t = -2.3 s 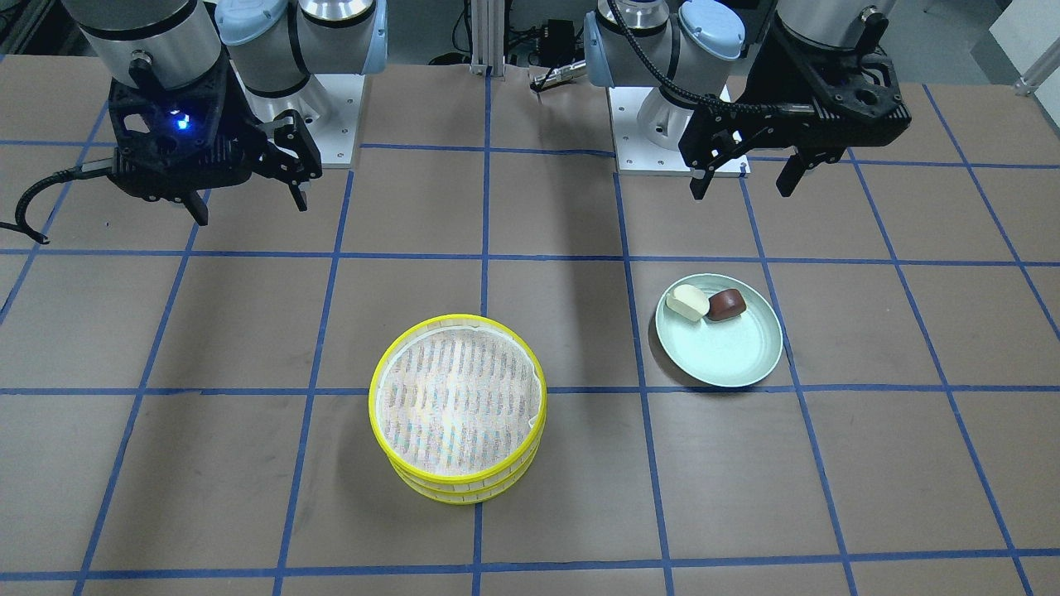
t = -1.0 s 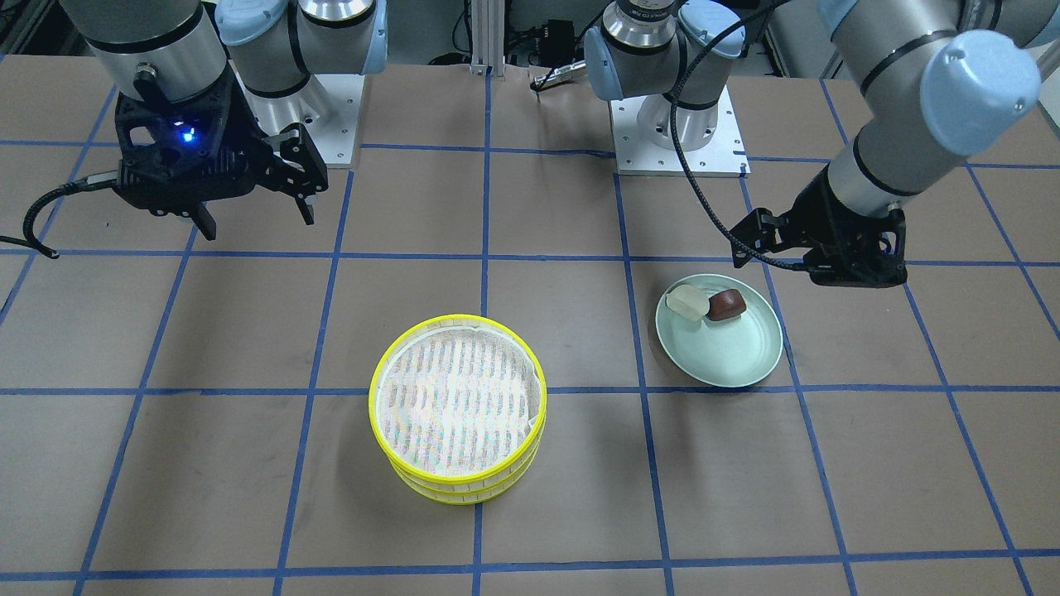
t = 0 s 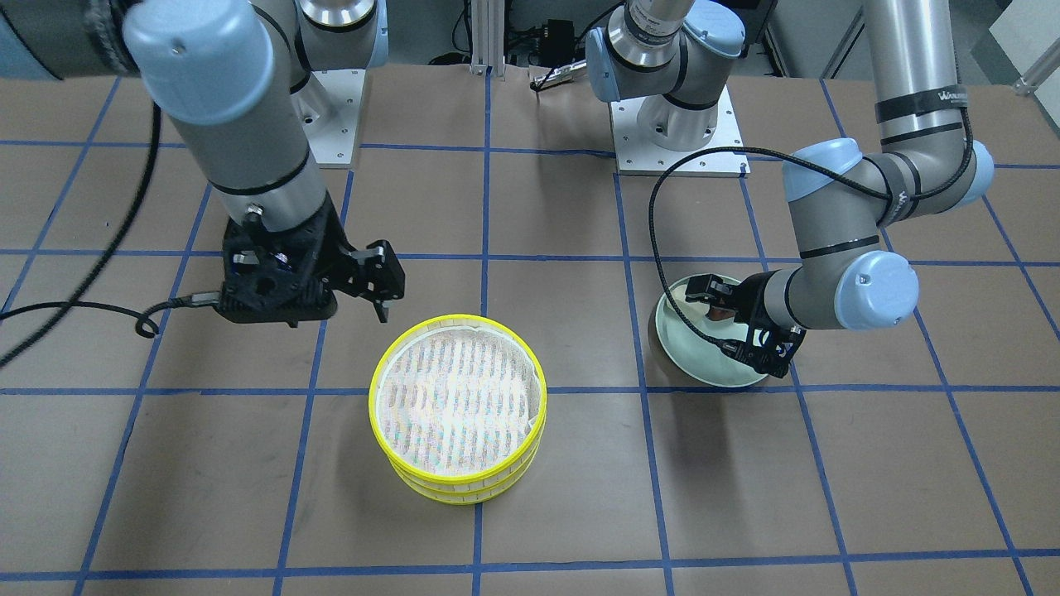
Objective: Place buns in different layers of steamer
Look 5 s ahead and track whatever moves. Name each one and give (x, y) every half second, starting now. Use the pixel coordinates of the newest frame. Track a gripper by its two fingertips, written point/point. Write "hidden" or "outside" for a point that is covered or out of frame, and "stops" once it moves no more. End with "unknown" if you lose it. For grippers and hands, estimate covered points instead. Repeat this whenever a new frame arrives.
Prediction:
yellow-rimmed steamer layer: (457, 404) (457, 404) (457, 404) (453, 399) (435, 381) (366, 367) (298, 352) (240, 339) stops
white bun: (687, 301) (687, 301) (687, 301) (687, 301) (688, 302) (693, 306) (699, 310) (695, 316) (637, 334) (579, 353) (529, 371)
robot's left gripper: (734, 314)/(690, 295) (718, 312)/(676, 293) (716, 316)/(676, 299) (710, 312)/(677, 297) (710, 312)/(673, 295) (697, 308)/(681, 301) (692, 311)/(692, 311) (721, 324)/(721, 324) (705, 324)/(705, 324) (619, 347)/(618, 346) (533, 382)/(532, 381)
robot's right gripper: (379, 314)/(298, 318) (421, 364)/(350, 365) (416, 375)/(359, 375) (387, 378)/(373, 378) (353, 371)/(346, 370) (273, 345)/(266, 345) (154, 336)/(146, 336) stops

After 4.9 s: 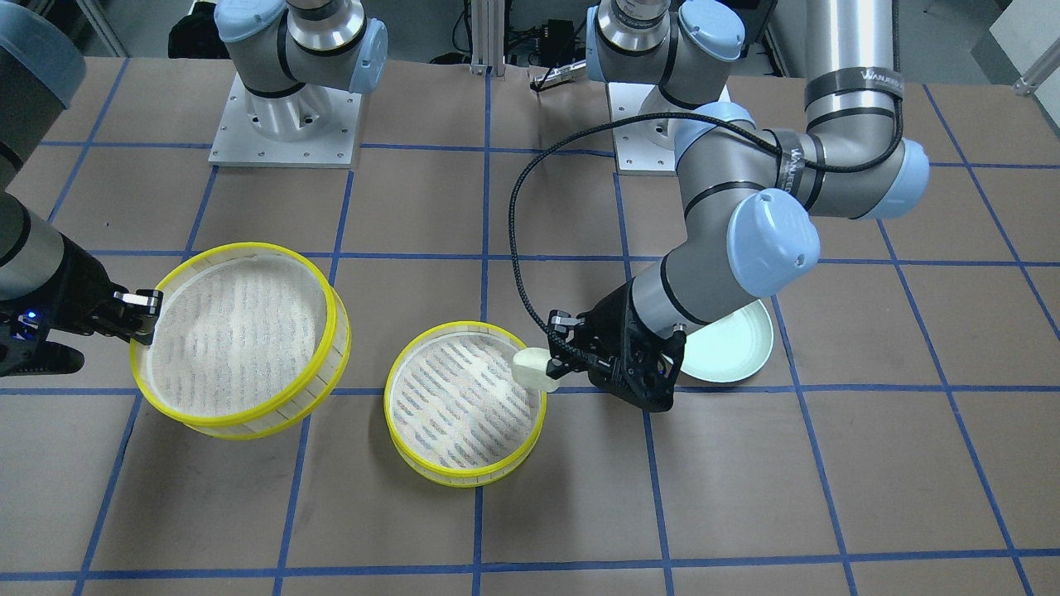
yellow-rimmed steamer layer: (240, 339) (245, 341) (249, 343) (260, 345) (367, 361) (439, 372) (449, 376) (458, 380) stops
white bun: (533, 368) (511, 382) (489, 397) (469, 411) hidden hidden hidden hidden hidden hidden hidden
robot's left gripper: (547, 374)/(547, 373) (488, 395)/(487, 395) (493, 399)/(464, 391) (566, 398)/(512, 385) (717, 376)/(658, 362) (787, 343)/(734, 331) (762, 301)/(716, 294) (749, 296)/(705, 291) (740, 297)/(701, 294) (735, 300)/(698, 297) (727, 306)/(712, 305)
robot's right gripper: (150, 337)/(142, 337) (148, 337)/(141, 337) (147, 337)/(140, 337) (168, 338)/(160, 338) (273, 351)/(266, 350) (368, 353)/(361, 352) (381, 358)/(374, 358) (382, 361)/(375, 360) stops

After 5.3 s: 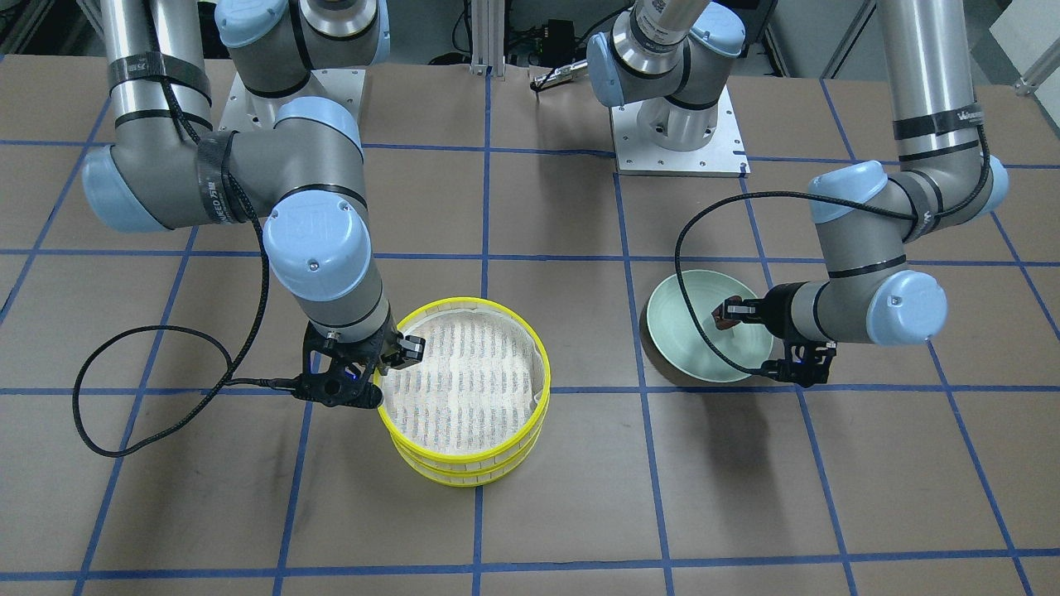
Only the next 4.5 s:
brown bun: (729, 313) (728, 321) (727, 329) (607, 343) (553, 369) (520, 396) (491, 417) (482, 388) (477, 371) (477, 371)
robot's left gripper: (734, 311)/(722, 311) (751, 322)/(742, 322) (717, 325)/(709, 326) (611, 338)/(603, 340) (512, 355)/(503, 356) (477, 354)/(455, 358) (501, 354)/(440, 363) (607, 374)/(539, 377) (736, 310)/(660, 311) (797, 228)/(714, 229)
robot's right gripper: (383, 367)/(377, 366) (391, 368)/(369, 365) (348, 361)/(273, 361) (243, 283)/(153, 287) (279, 261)/(188, 267) (282, 265)/(193, 271) stops

